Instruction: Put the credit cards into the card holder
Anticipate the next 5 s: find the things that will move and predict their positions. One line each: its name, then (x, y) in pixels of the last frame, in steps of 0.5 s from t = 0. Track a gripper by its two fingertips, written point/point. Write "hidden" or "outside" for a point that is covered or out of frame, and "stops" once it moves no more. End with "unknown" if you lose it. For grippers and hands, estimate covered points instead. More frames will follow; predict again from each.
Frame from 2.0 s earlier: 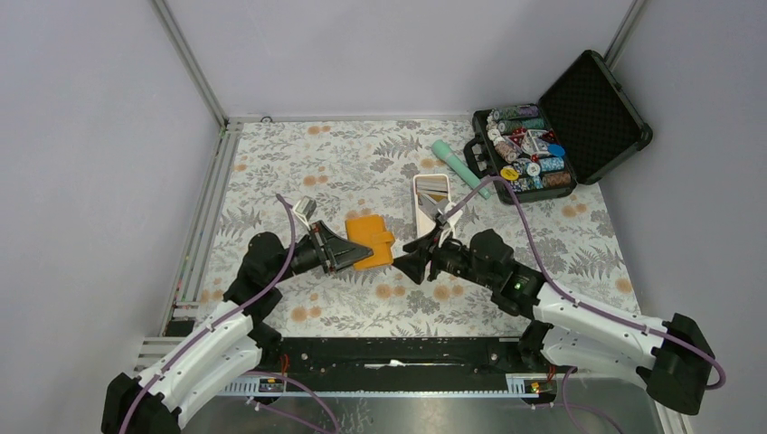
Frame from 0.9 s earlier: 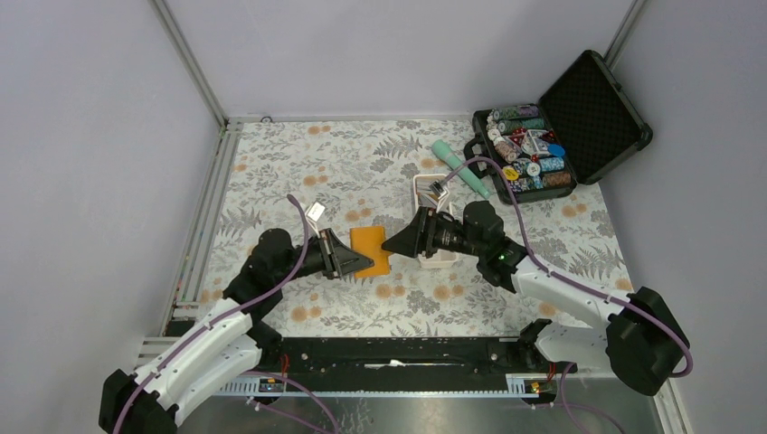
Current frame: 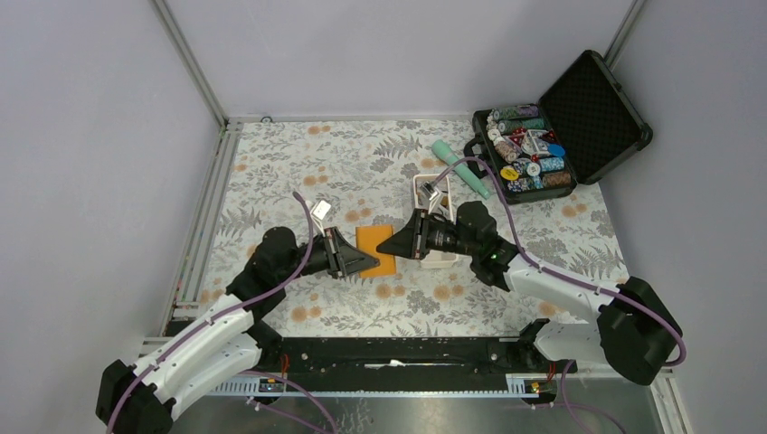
orange card holder: (376, 251) (375, 255) (374, 259) (362, 264) (362, 262) (354, 248) (345, 232) (350, 235) (357, 240) (363, 242) (368, 244)
robot's left gripper: (377, 260)/(379, 260) (350, 242)/(365, 233) (353, 248)/(360, 220) (359, 270)/(365, 250) (362, 262)/(362, 258) (347, 238)/(348, 236) (339, 228)/(339, 228) (343, 233)/(343, 234) (355, 238)/(355, 239) (361, 241)/(361, 241) (365, 243)/(366, 244)
robot's right gripper: (378, 248)/(378, 247) (397, 237)/(398, 235) (382, 260)/(383, 257) (365, 262)/(366, 259) (366, 279)/(372, 256) (386, 266)/(412, 233) (388, 256)/(395, 242) (379, 250)/(374, 241) (374, 248)/(370, 242) stops

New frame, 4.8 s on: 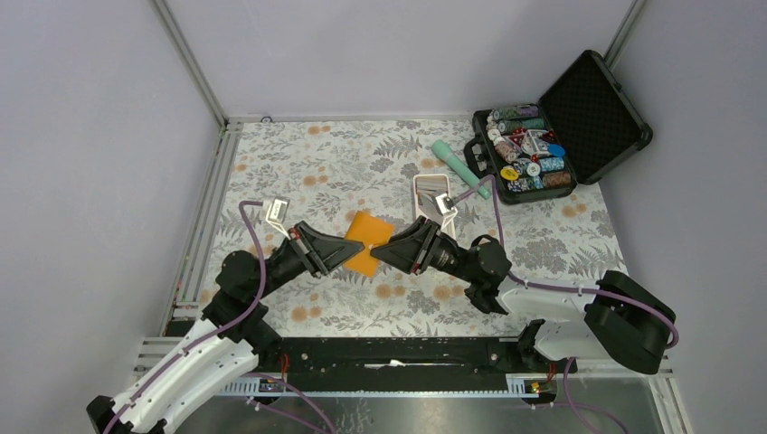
robot's right gripper: (371, 249)/(369, 245) (371, 247)/(370, 243) (387, 243)/(383, 232) (384, 240)/(383, 236) (384, 239)/(382, 237) (382, 240)/(381, 237) (379, 241)/(378, 238) (377, 240)/(377, 238) (377, 237)/(376, 235) stops

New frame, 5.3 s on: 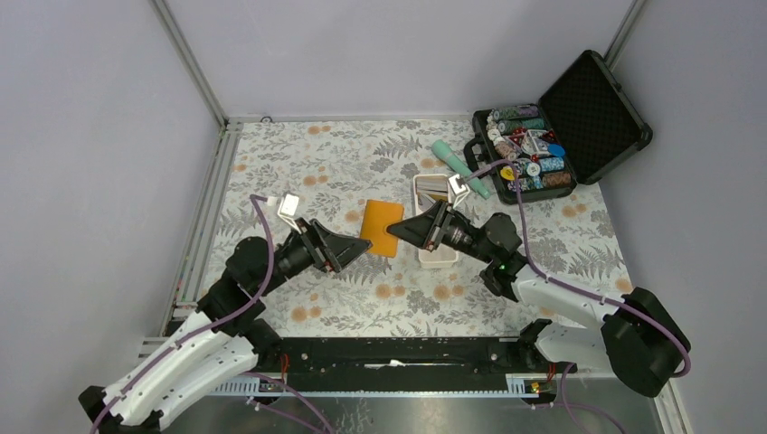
orange card holder: (381, 228) (378, 253) (374, 248) (368, 241) stops
robot's left gripper: (355, 238)/(371, 240) (371, 248)/(374, 250) (365, 240)/(365, 240) stops
robot's right gripper: (387, 227)/(388, 226) (384, 248)/(383, 247) (392, 236)/(388, 234) (391, 230)/(391, 231) (391, 229)/(391, 229) (389, 231)/(389, 231) (389, 232)/(389, 232) (388, 232)/(389, 233) (386, 232)/(387, 233) (382, 236)/(383, 237) (379, 237)/(380, 237)

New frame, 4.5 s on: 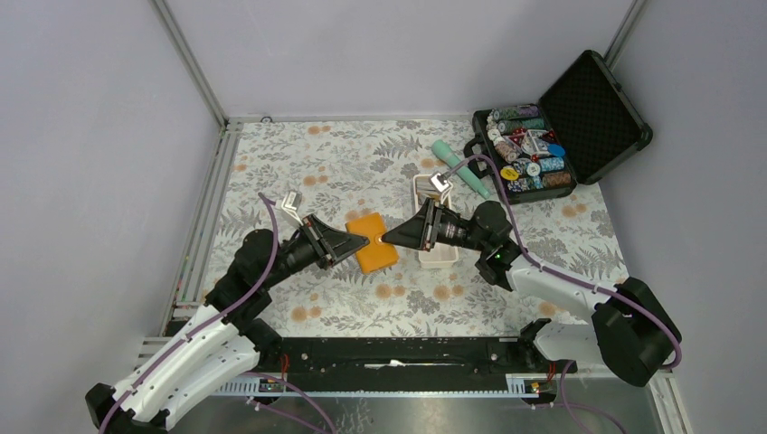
robot's right gripper: (382, 237)/(382, 237) (379, 237)/(380, 237) (381, 227)/(392, 223) (370, 247)/(380, 242) (369, 244)/(380, 239) (370, 246)/(381, 241) (373, 243)/(381, 239) (374, 242)/(381, 239) (373, 245)/(380, 242) stops

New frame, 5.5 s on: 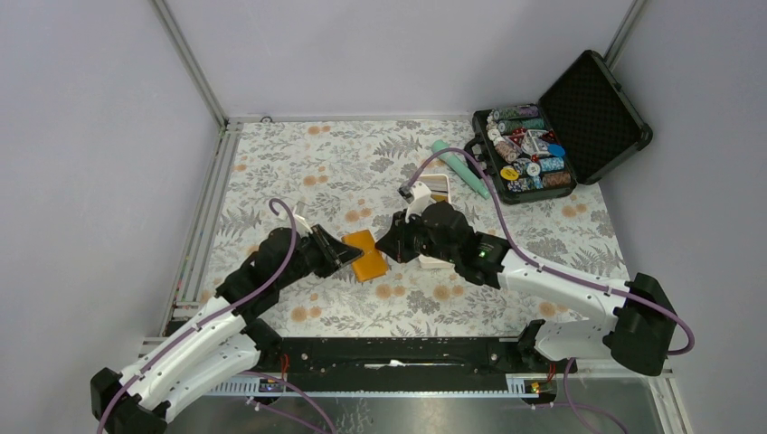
robot's right gripper: (377, 244)/(378, 243) (375, 248)/(375, 248) (371, 251)/(372, 251) (370, 250)/(370, 249) (371, 251)/(371, 250) (368, 252)/(370, 251) (365, 254)/(371, 251) (364, 254)/(372, 249) (364, 253)/(372, 248) (365, 253)/(374, 248) (358, 253)/(366, 248)

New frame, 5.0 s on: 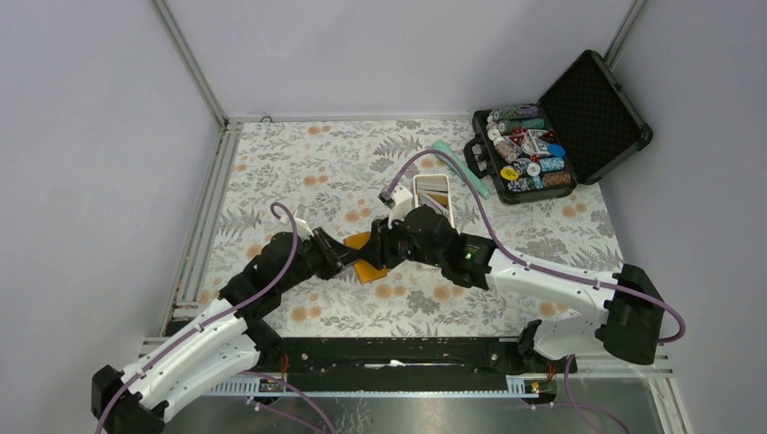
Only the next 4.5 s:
robot's right gripper: (358, 253)/(366, 248) (378, 233)/(398, 223) (398, 243)/(404, 237) (395, 247)/(396, 243) (388, 253)/(388, 249) (383, 256)/(383, 253) (381, 255)/(381, 253) (379, 256)/(379, 254) (378, 256)/(378, 254) (392, 247)/(392, 243)

